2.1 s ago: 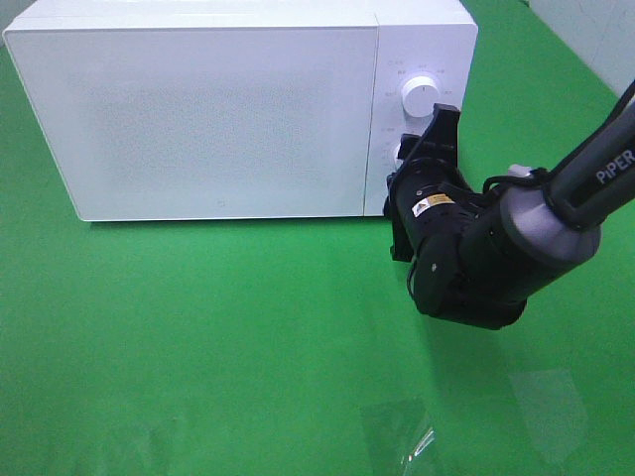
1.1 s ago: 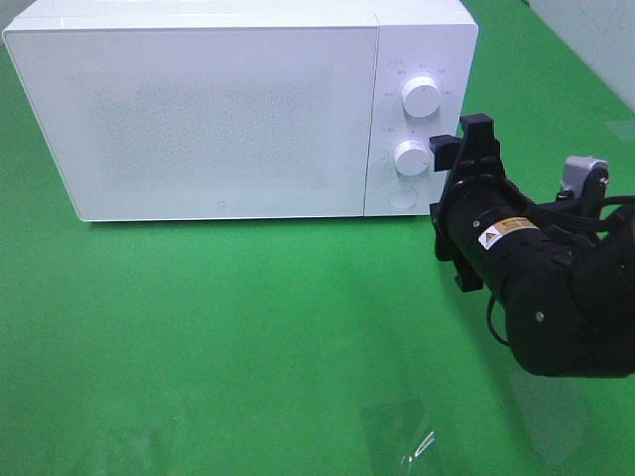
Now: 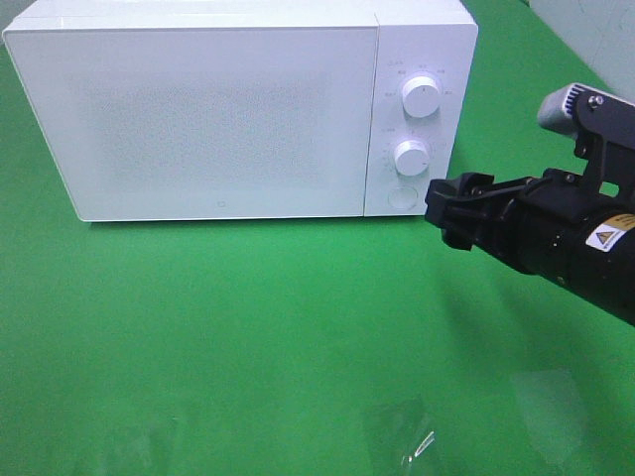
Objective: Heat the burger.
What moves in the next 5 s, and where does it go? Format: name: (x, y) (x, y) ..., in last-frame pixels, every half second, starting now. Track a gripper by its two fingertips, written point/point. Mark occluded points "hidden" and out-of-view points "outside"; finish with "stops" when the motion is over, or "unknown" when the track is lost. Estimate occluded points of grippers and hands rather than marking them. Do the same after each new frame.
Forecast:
black robot gripper: (458, 184)/(433, 200) (454, 233)/(428, 252) (515, 251)/(489, 274) (630, 270)/(609, 282) outside outside outside outside outside outside outside

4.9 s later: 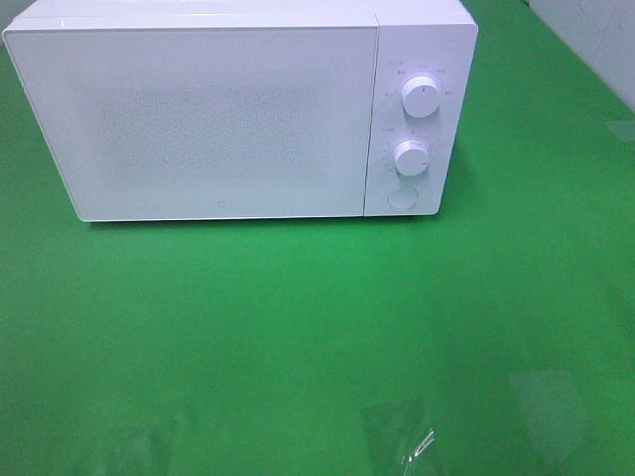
white microwave door: (205, 125) (205, 125) (205, 125) (205, 125) (205, 125) (205, 125) (205, 125) (205, 125) (205, 125) (203, 131) (188, 159)
black robot gripper: outside (593, 95)/(583, 109) (473, 154)/(461, 177) (447, 199)/(443, 208) (415, 207)/(412, 216) (398, 207)/(395, 216) (402, 196)/(400, 205) (413, 195)/(411, 204) (404, 192)/(402, 201) (402, 191)/(400, 200) (398, 191)/(396, 200)

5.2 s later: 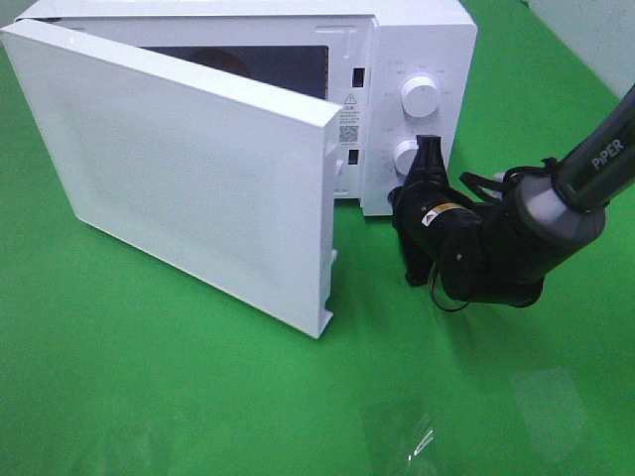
white microwave door: (183, 171) (143, 197) (119, 213) stops
black robot gripper: (396, 191)/(394, 200) (400, 190)/(398, 199) (392, 199)/(391, 208) (376, 213)/(377, 222) (392, 185)/(393, 199) (425, 170)/(424, 188) (461, 170)/(458, 191) (450, 190)/(445, 212) (381, 170)/(375, 197) (318, 160)/(313, 190) (277, 159)/(273, 190)

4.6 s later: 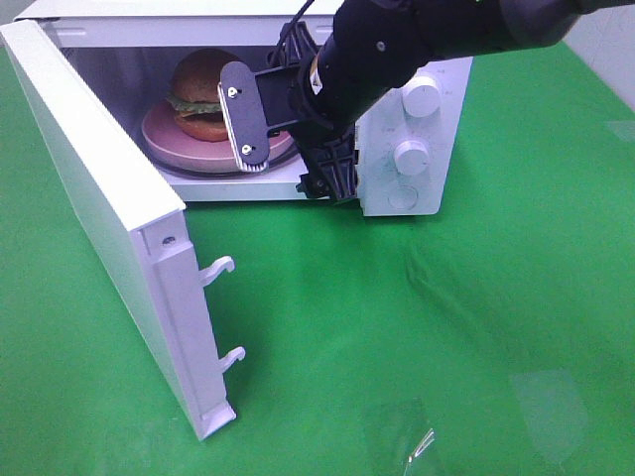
pink plate: (221, 128) (221, 128) (221, 128) (221, 128) (221, 128) (233, 126) (242, 131) (240, 146) (236, 142) (244, 162) (290, 181)
burger with lettuce: (211, 95) (211, 95) (211, 95) (211, 95) (211, 95) (224, 93) (232, 97) (224, 109) (216, 108) (216, 128) (261, 142)
black robot gripper: (306, 159)/(301, 188) (270, 159)/(266, 190) (250, 159)/(246, 194) (250, 159)/(246, 198) (246, 152)/(241, 184) (251, 152)/(248, 173) (262, 157)/(261, 172) (277, 164)/(278, 178) (284, 158)/(287, 172) (301, 186)/(304, 199) (342, 212)/(346, 225)

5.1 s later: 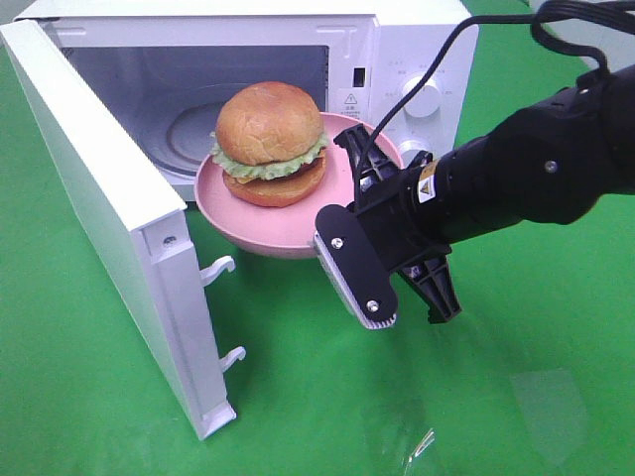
pink plate: (299, 185) (347, 201) (424, 229) (516, 241) (607, 235) (633, 242) (633, 248) hidden hidden hidden (633, 347)
burger with lettuce: (270, 145) (321, 152) (395, 172) (493, 182) (599, 181) (633, 190) hidden hidden hidden hidden hidden
black robot gripper: (350, 217)/(354, 230) (395, 258)/(402, 271) (469, 299)/(480, 314) (523, 315)/(534, 334) outside outside outside outside outside (630, 372)/(623, 392) (628, 316)/(610, 337)

